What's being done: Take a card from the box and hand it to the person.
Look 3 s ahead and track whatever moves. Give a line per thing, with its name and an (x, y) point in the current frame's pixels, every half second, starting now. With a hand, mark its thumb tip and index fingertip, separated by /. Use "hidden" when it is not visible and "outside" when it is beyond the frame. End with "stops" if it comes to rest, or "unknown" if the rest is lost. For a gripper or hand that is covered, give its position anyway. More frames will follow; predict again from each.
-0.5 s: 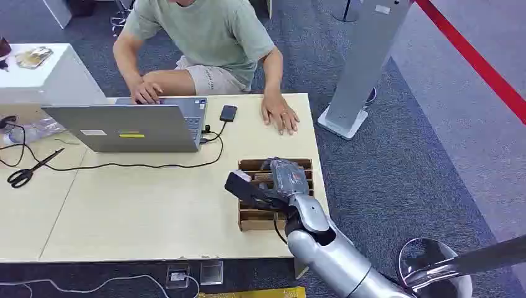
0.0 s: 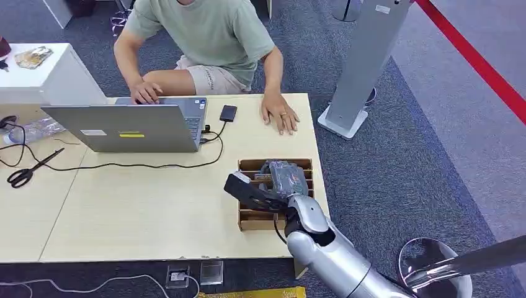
small golden card: (265, 177) (264, 177) (264, 177) (262, 170) (259, 154) (267, 128) (225, 85)
gray five-fingered robot hand: (262, 184)/(261, 172) (261, 182)/(261, 172) (261, 180)/(261, 173) (259, 169)/(260, 163) (257, 152)/(256, 147) (264, 127)/(264, 120) (275, 121)/(272, 102)
human hand on the left: (162, 91)/(158, 102) (162, 92)/(157, 102) (161, 92)/(156, 102) (161, 92)/(156, 102) (160, 92)/(155, 102) (160, 92)/(155, 102) (166, 72)/(160, 83)
human hand on the right: (267, 123)/(281, 133) (267, 123)/(281, 133) (267, 123)/(281, 133) (263, 114)/(273, 120) (253, 123)/(266, 131) (260, 121)/(272, 130) (225, 82)/(229, 88)

